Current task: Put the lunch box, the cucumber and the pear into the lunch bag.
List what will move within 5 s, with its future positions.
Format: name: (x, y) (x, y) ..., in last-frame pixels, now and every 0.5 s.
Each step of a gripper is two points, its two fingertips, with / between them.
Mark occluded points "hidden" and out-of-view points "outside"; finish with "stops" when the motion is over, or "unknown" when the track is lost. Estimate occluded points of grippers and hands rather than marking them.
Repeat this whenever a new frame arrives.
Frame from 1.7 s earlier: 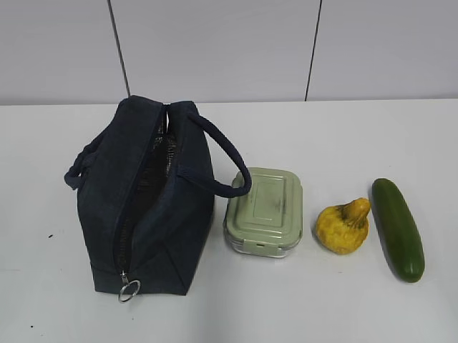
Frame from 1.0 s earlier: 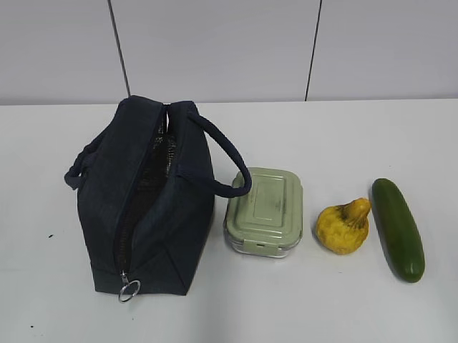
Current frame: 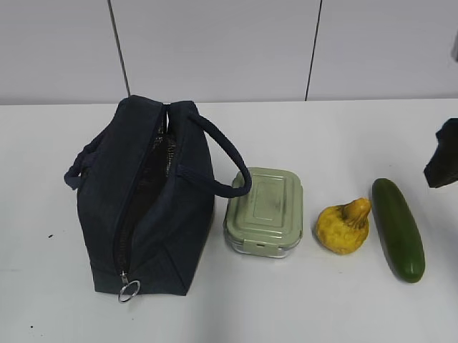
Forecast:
dark blue lunch bag: (147, 197) (147, 197) (147, 197) (147, 197) (147, 197) (147, 197) (147, 197) (147, 197) (147, 197) (151, 191) (156, 184)
green cucumber: (398, 229) (398, 229) (399, 230) (402, 231) (403, 204) (404, 162) (388, 131) (346, 118) (296, 113) (229, 85) (177, 92)
robot's left gripper: outside outside outside outside outside outside outside outside/(15, 165) (79, 181)/(103, 178) (106, 200)/(108, 200) (119, 173)/(119, 173)
robot's right gripper: (436, 181)/outside (389, 210)/(427, 205) (373, 225)/(409, 222) (379, 231)/(410, 227) (390, 222)/(416, 217) (387, 163)/(414, 158) (368, 120)/(396, 120) (330, 109)/(356, 110) (262, 114)/(288, 113) (205, 83)/(231, 91) (146, 70)/(168, 90)

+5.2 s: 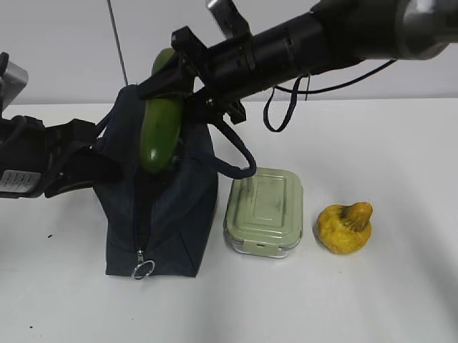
green cucumber: (162, 110) (164, 137) (161, 186) stops
robot's right gripper: (144, 93)/(165, 113) (149, 118)/(173, 137) (142, 118)/(168, 141) (158, 54)/(181, 81) (281, 64)/(312, 69) (354, 73)/(388, 72) (388, 129)/(421, 121) (382, 150)/(414, 142) (373, 201)/(401, 194) (345, 212)/(371, 204) (342, 215)/(367, 208)

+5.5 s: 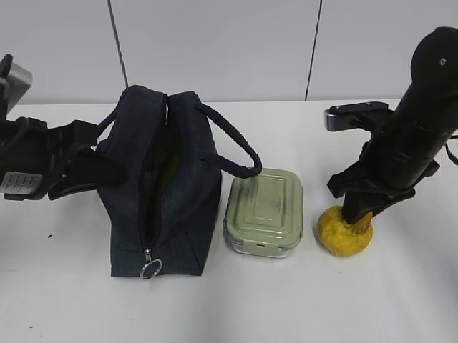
green-lidded lunch box: (263, 212) (263, 212) (263, 212) (263, 212) (263, 212) (263, 212) (263, 212) (263, 212) (263, 212) (253, 210) (244, 208)
yellow pear: (345, 230) (264, 122) (191, 75) (162, 106) hidden hidden hidden hidden hidden hidden hidden
robot's right gripper: (348, 218)/(363, 213) (297, 113)/(310, 111) (221, 44)/(231, 51) (180, 114)/(195, 117) (174, 82)/(197, 87) (233, 96)/(252, 101) (311, 160)/(332, 160) (306, 187)/(336, 189) (285, 211)/(314, 218) (271, 209)/(298, 218) (256, 205)/(276, 216)

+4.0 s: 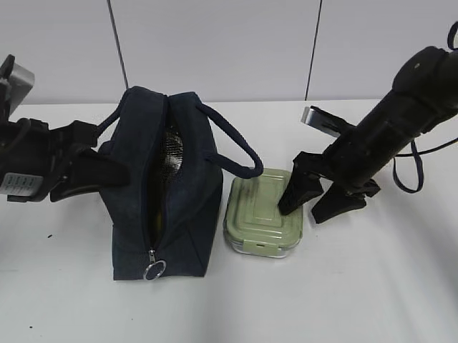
green-lidded lunch box: (263, 212) (253, 210) (244, 208) (238, 206) (239, 206) (244, 205) (265, 198) (260, 189) (281, 148) (282, 77) (221, 51)
robot's right gripper: (285, 211)/(314, 218) (271, 209)/(298, 218) (256, 205)/(276, 216) (253, 201)/(267, 210) (254, 200)/(268, 210) (258, 199)/(271, 209) (278, 188)/(290, 197) (274, 179)/(285, 189) (296, 142)/(306, 153) (300, 72)/(307, 86) (246, 44)/(253, 61)

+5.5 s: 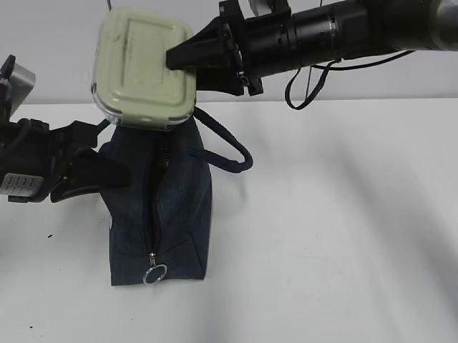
dark blue lunch bag: (158, 186) (167, 186) (169, 186) (167, 186) (164, 186) (163, 186) (175, 180) (197, 170) (215, 165) (224, 170) (224, 170)
green-lidded lunch box: (144, 69) (189, 134) (203, 166) (194, 171) (184, 176) (179, 179) (189, 174) (206, 165) (222, 160) (231, 164) (232, 164)
yellow pear: hidden (172, 212) (171, 214) (169, 218) (167, 221) (166, 223) (177, 217) (197, 207) (214, 202) (221, 207) (222, 207)
robot's left gripper: (128, 177)/(128, 177) (127, 177)/(127, 177) (128, 176)/(128, 176) (126, 176)/(126, 176) (126, 176)/(126, 176) (126, 176)/(126, 176) (126, 176)/(126, 176) (136, 166)/(136, 166) (173, 140)/(173, 140) (185, 160)/(185, 160) (185, 160)/(185, 160)
robot's right gripper: (175, 62)/(186, 79) (209, 136)/(223, 143) (188, 152)/(207, 155) (148, 143)/(181, 148) (171, 108)/(203, 106) (194, 124)/(225, 119) (206, 155)/(220, 152) (228, 151)/(229, 151) (262, 107)/(262, 107) (270, 131)/(270, 131) (270, 132)/(270, 132)

